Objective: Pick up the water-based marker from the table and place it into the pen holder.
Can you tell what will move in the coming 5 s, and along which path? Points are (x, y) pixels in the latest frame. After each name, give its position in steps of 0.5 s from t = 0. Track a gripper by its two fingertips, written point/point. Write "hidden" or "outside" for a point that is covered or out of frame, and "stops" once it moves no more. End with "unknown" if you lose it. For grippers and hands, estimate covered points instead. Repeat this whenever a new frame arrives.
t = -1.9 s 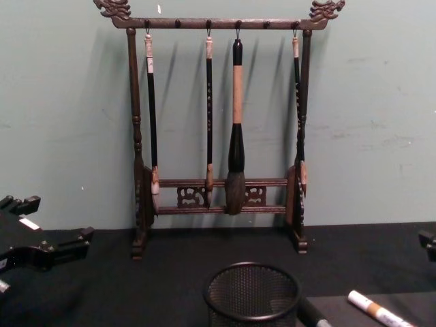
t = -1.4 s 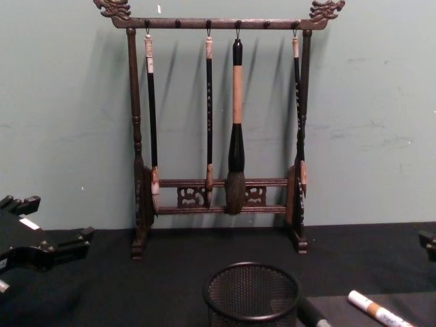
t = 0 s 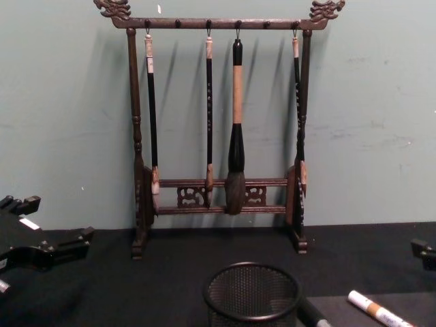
white marker with gold band: (393, 320) (393, 320) (393, 320) (393, 320) (393, 320) (393, 320) (393, 320) (393, 320) (393, 320) (391, 312) (388, 302)
robot's right gripper: (418, 246)/outside (398, 269)/outside (376, 291)/(416, 266) (364, 310)/(402, 284) (362, 321)/(399, 294) outside/(403, 299) outside/(406, 302) outside/(407, 305) outside/(406, 305) (378, 326)/(398, 311) (387, 321)/(394, 316)

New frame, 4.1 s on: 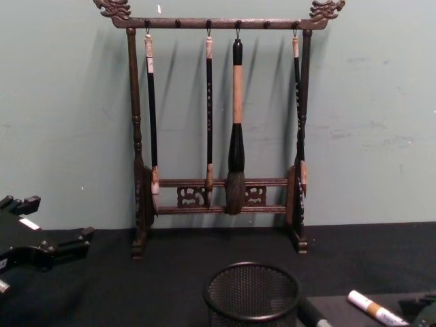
white marker with gold band: (393, 320) (390, 310) (388, 301) (380, 277) (350, 196) (281, 186) (242, 209) (230, 232) (228, 249) (227, 273) (230, 292)
robot's right gripper: outside/(405, 306) (380, 326)/(397, 312) (387, 321)/(394, 316) (377, 274)/(385, 269) (334, 179)/(342, 174) (270, 171)/(279, 167) (230, 195)/(238, 191) (218, 218)/(226, 214) (214, 230)/(223, 225) (209, 231)/(225, 222) (197, 237)/(234, 216)

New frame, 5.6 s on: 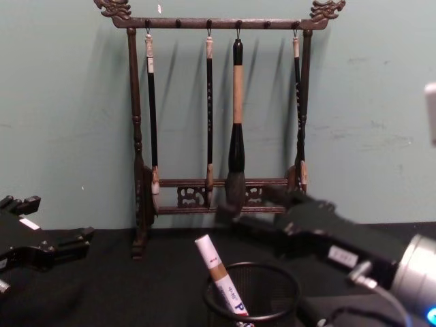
robot's right gripper: (222, 210)/(266, 188) (302, 213)/(346, 193) (323, 272)/(364, 245) (310, 305)/(350, 278) (300, 322)/(340, 293) outside/(335, 299) outside/(336, 306) outside/(336, 309) outside/(336, 312) outside/(335, 311) outside/(327, 317)

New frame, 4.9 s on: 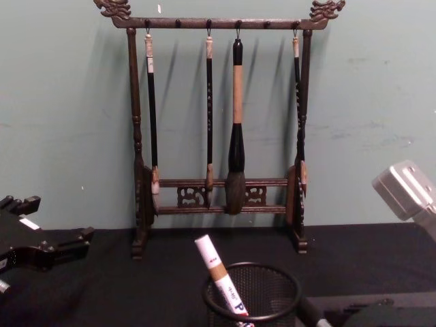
black and gray marker: (333, 326) (332, 326) (333, 284) (319, 234) (285, 204) (252, 217) (242, 236) (241, 262) (244, 289) stops
robot's right gripper: outside/(329, 316) outside/(323, 322) (311, 298)/(320, 292) (306, 201)/(316, 197) (261, 175)/(271, 172) (228, 199)/(238, 195) (221, 216)/(231, 211) (218, 224)/(228, 219) (210, 225)/(233, 215) (201, 230)/(243, 211) (236, 187)/(279, 173)

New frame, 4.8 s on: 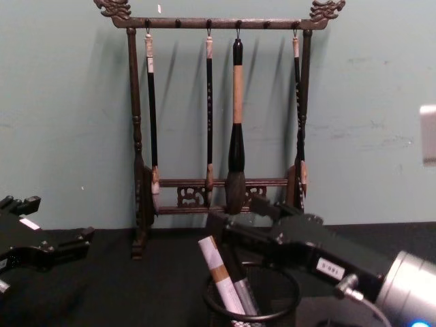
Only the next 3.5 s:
robot's right gripper: (212, 217)/(254, 200) (304, 162)/(348, 150) (365, 213)/(413, 198) (356, 236)/(404, 217) stops

